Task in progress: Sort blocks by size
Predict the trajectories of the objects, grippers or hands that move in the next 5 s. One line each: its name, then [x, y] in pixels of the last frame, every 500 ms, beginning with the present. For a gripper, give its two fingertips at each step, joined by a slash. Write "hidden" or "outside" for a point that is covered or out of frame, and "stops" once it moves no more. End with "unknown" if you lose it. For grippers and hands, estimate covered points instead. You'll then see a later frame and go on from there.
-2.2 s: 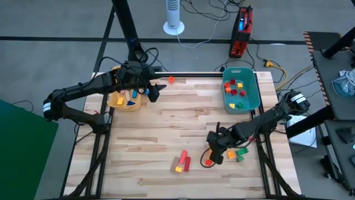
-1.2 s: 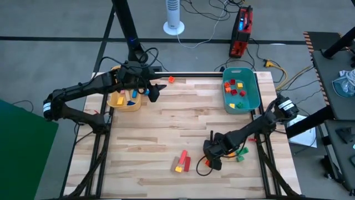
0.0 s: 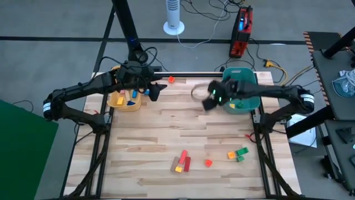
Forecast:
left gripper: [168, 86]/[166, 85] [172, 86]/[171, 84] [176, 85]/[176, 84] [175, 83]/[173, 81] [173, 79]/[167, 75] [174, 78]/[167, 74] [175, 80]/[167, 75] [174, 81]/[167, 76] stops
right gripper: [214, 97]/[214, 91] [218, 92]/[219, 85] [222, 86]/[224, 79] [224, 83]/[227, 75] [224, 82]/[226, 74] [223, 83]/[225, 74] [221, 85]/[223, 75] [220, 86]/[222, 76] [219, 87]/[221, 76] [219, 87]/[220, 76] [216, 87]/[218, 75]

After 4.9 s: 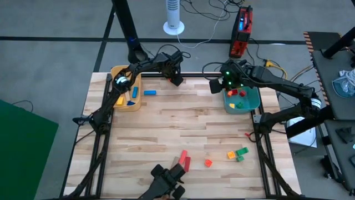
small red-orange block: [171, 79] [174, 78] [178, 76] [181, 75] [183, 76] [184, 75] [184, 76] [184, 76] hidden hidden [238, 96]
left gripper: [174, 81]/[169, 77] [176, 80]/[173, 76] [179, 80]/[177, 74] [181, 79]/[181, 73] [183, 78]/[182, 74] [185, 77]/[184, 73] [185, 77]/[184, 73] [185, 78]/[184, 73] [183, 73]/[182, 70] [181, 71]/[180, 69] [180, 80]/[180, 78]
right gripper: [218, 88]/[220, 76] [209, 84]/[211, 72] [201, 80]/[203, 68] [192, 78]/[195, 65] [185, 83]/[187, 66] [181, 85]/[183, 68] [181, 84]/[182, 71] [181, 81]/[181, 72] [205, 81]/[205, 75] [225, 84]/[227, 78] [228, 92]/[231, 83]

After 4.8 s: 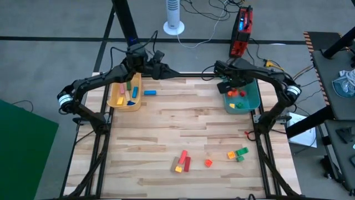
small red-orange block: [235, 92] [243, 101] [243, 101] hidden hidden hidden hidden hidden hidden hidden hidden
left gripper: [181, 75]/[180, 73] [180, 87]/[180, 85] [176, 116]/[177, 114] [172, 142]/[175, 138] [175, 159]/[180, 154] [175, 164]/[181, 159] [172, 160]/[179, 160] [171, 160]/[179, 161] [171, 160]/[178, 162] [171, 161]/[178, 163] [166, 137]/[171, 138]
right gripper: [231, 91]/[233, 82] [225, 94]/[229, 84] [227, 103]/[233, 93] [230, 108]/[236, 98] [231, 108]/[237, 98] [229, 109]/[236, 99] [229, 110]/[235, 100] stops

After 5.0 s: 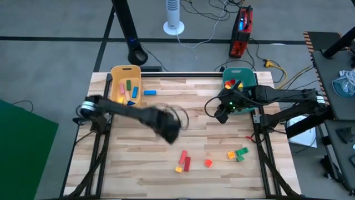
long blue block: [150, 93] [150, 93] [150, 93] [150, 93] [150, 93] [152, 95] [154, 99] [158, 106] [161, 114] hidden hidden
left gripper: [166, 137]/[171, 138] [130, 83]/[135, 84] [125, 78]/[135, 79] [145, 85]/[145, 82] [158, 91]/[151, 85] [156, 95]/[154, 89] [156, 101]/[156, 95] [158, 108]/[158, 102] [159, 116]/[161, 110] [157, 117]/[159, 110] [156, 117]/[157, 111]
right gripper: [227, 111]/[233, 101] [222, 109]/[228, 99] [222, 102]/[226, 92] stops

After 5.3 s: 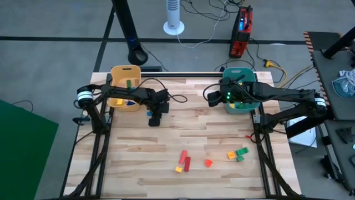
long blue block: [153, 114] [140, 89] [126, 92] [126, 93] hidden hidden hidden hidden hidden hidden [126, 93]
left gripper: [154, 117]/[155, 111] [142, 92]/[143, 87] [127, 87]/[121, 81] [130, 85]/[128, 76] [154, 92]/[150, 87] [156, 102]/[153, 97] [150, 95]/[148, 88] [151, 89]/[148, 82] [157, 90]/[154, 82] [160, 88]/[157, 80] [159, 81]/[157, 72]
right gripper: [223, 101]/[226, 90] [223, 101]/[226, 90] [223, 101]/[226, 90] [220, 126]/[225, 115] [214, 151]/[219, 139] [205, 164]/[208, 154] [205, 167]/[208, 158] [205, 165]/[208, 158] [201, 163]/[204, 157] [206, 142]/[208, 137] [222, 95]/[225, 89]

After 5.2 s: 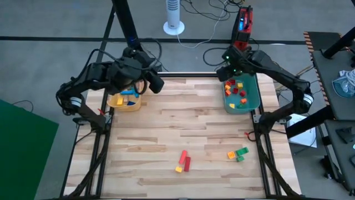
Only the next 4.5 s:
small red-orange block: hidden hidden [240, 78] [235, 87] stops
left gripper: [159, 78]/[157, 69] [158, 77]/[160, 68] [156, 79]/[160, 70] [159, 93]/[166, 86] [162, 112]/[171, 108] [163, 129]/[173, 127] [169, 149]/[179, 146] [176, 160]/[186, 158] [179, 159]/[187, 159] [177, 154]/[184, 156]
right gripper: [229, 76]/[231, 71] [237, 74]/[240, 69] [237, 79]/[242, 72] [229, 87]/[233, 78] [219, 111]/[222, 101] [207, 121]/[214, 110] [224, 118]/[229, 108] [226, 123]/[231, 114] [225, 122]/[232, 113] [226, 120]/[233, 112]

